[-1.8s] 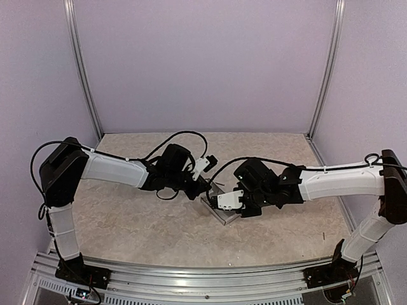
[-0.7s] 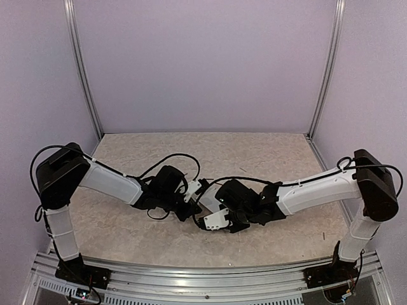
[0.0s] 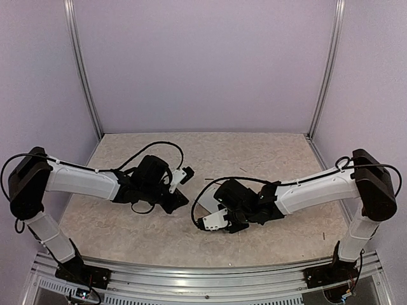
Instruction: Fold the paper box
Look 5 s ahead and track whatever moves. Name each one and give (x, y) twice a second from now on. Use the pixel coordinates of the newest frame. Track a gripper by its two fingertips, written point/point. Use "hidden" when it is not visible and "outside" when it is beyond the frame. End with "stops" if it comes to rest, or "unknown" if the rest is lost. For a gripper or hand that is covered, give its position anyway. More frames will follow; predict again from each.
white paper box: (220, 205) (221, 208) (223, 210) (225, 210) (222, 211) (216, 212) (211, 213) stops
robot's left gripper: (185, 200)/(188, 202) (216, 189)/(217, 190) (217, 201)/(218, 202) (218, 203)/(219, 204) (217, 203)/(218, 204) (210, 205)/(211, 207) (204, 190)/(209, 195) (207, 200)/(211, 203) (207, 211)/(210, 214) (207, 209)/(210, 212) (207, 192)/(212, 196)
robot's right gripper: (224, 222)/(221, 211) (225, 221)/(222, 210) (237, 225)/(233, 211) (251, 216)/(248, 203) (234, 196)/(236, 184) (224, 203)/(226, 192) (232, 206)/(232, 195) (231, 211)/(232, 200) (235, 207)/(234, 195) (237, 192)/(238, 179) (239, 185)/(241, 174)

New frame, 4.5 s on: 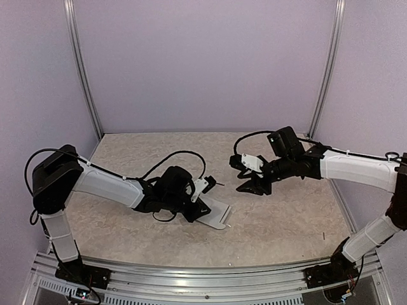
robot's left gripper: (207, 208)/(210, 212) (206, 192)/(211, 196) (182, 206)/(192, 211) (188, 213)/(196, 216) (190, 214)/(198, 216) (192, 217)/(198, 218) (193, 221)/(198, 220) (192, 219)/(199, 219) (192, 228)/(202, 229) (192, 228)/(202, 229) (188, 226)/(199, 228)
robot's right gripper: (238, 190)/(239, 177) (239, 188)/(240, 176) (221, 198)/(221, 187) (219, 207)/(220, 198) (218, 208)/(219, 200) stops

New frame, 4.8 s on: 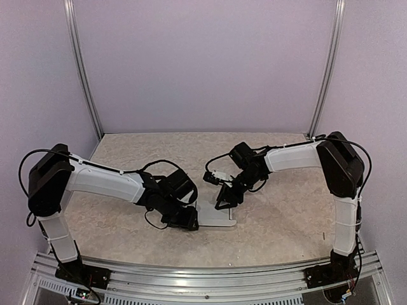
robot's left gripper: (187, 226)/(198, 228) (193, 227)/(203, 229) (196, 229)/(205, 231) (183, 214)/(193, 216) (200, 203)/(209, 204) (201, 202)/(210, 204) (213, 201)/(217, 202) (213, 210)/(217, 211) (216, 210)/(219, 210) (217, 207)/(220, 208) (217, 205)/(220, 206)
robot's right gripper: (217, 209)/(218, 202) (217, 209)/(218, 202) (217, 209)/(218, 202) (227, 205)/(229, 196) (248, 214)/(246, 200) (240, 219)/(237, 205) (241, 223)/(238, 210) (239, 226)/(235, 214) (233, 230)/(230, 221) (230, 227)/(227, 220) (224, 223)/(222, 213)

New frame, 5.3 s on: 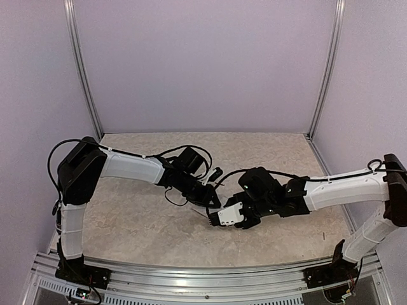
robot's left gripper: (217, 206)/(220, 207) (215, 202)/(220, 204) (197, 200)/(205, 203) (197, 205)/(205, 208) (194, 206)/(202, 209) (210, 214)/(218, 223) (216, 218)/(223, 228) (213, 218)/(219, 228) (210, 221)/(216, 232) (207, 218)/(213, 228) (206, 218)/(212, 229)
robot's right gripper: (229, 219)/(226, 206) (239, 209)/(238, 196) (234, 205)/(233, 193) (224, 196)/(224, 186) (222, 202)/(223, 194) (221, 203)/(223, 197) stops

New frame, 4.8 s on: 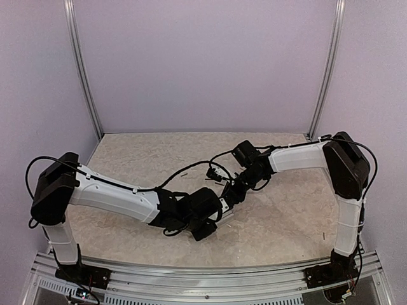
robot's left gripper: (206, 217)/(212, 227) (207, 218)/(212, 228) (206, 219)/(211, 229) (205, 219)/(209, 228) (204, 219)/(208, 228) (207, 220)/(211, 230) (196, 207)/(203, 215) (194, 217)/(198, 220) (196, 218)/(199, 221) (196, 216)/(199, 219) (184, 205)/(194, 214)

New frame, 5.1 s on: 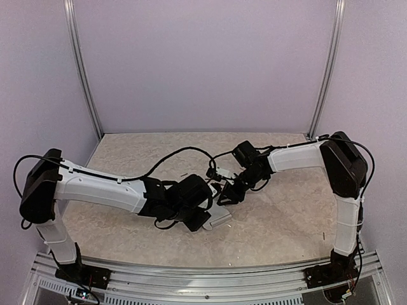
robot's left gripper: (196, 208)/(206, 219) (204, 215)/(214, 228) (199, 217)/(208, 230) (196, 217)/(203, 225) (196, 217)/(202, 225) (195, 217)/(201, 224) (191, 215)/(198, 225) (181, 204)/(187, 209) (189, 207)/(194, 212) (192, 208)/(197, 213) (193, 208)/(198, 213)

